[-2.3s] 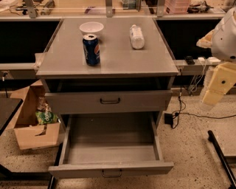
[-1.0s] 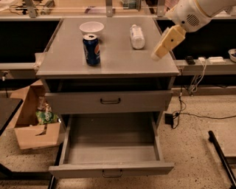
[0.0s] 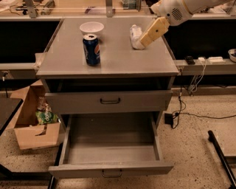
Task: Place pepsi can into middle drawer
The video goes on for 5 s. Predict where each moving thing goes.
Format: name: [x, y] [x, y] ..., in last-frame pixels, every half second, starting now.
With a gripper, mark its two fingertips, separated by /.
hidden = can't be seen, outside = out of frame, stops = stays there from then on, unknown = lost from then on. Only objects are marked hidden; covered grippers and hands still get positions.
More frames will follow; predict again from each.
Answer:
blue pepsi can: [91, 50] [91, 50] [91, 50] [91, 50] [91, 50] [91, 50] [91, 48] [94, 47] [99, 42] [99, 45] [99, 47]
robot gripper with yellow fingers: [137, 47]/[139, 40] [124, 49]/[126, 41] [110, 50]/[112, 42] [97, 50]/[100, 42] [90, 51]/[94, 42] [83, 52]/[87, 43] [80, 51]/[84, 42] [84, 48]/[89, 38] [89, 43]/[95, 31] [89, 47]/[94, 33] [90, 50]/[94, 36]

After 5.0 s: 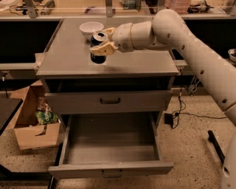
blue pepsi can: [99, 47] [93, 66] [88, 89] [91, 97] [98, 113] [106, 133] [109, 141] [111, 143] [114, 144] [115, 140] [117, 138]
robot gripper with yellow fingers: [90, 50]/[94, 36] [84, 73]/[87, 55] [79, 95]/[81, 76] [82, 103]/[85, 85] [89, 118]/[92, 101] [97, 138]/[102, 122] [101, 145]/[105, 130] [103, 146]/[107, 133] [106, 147]/[110, 135] [107, 142]/[112, 132] [109, 140]/[113, 130]

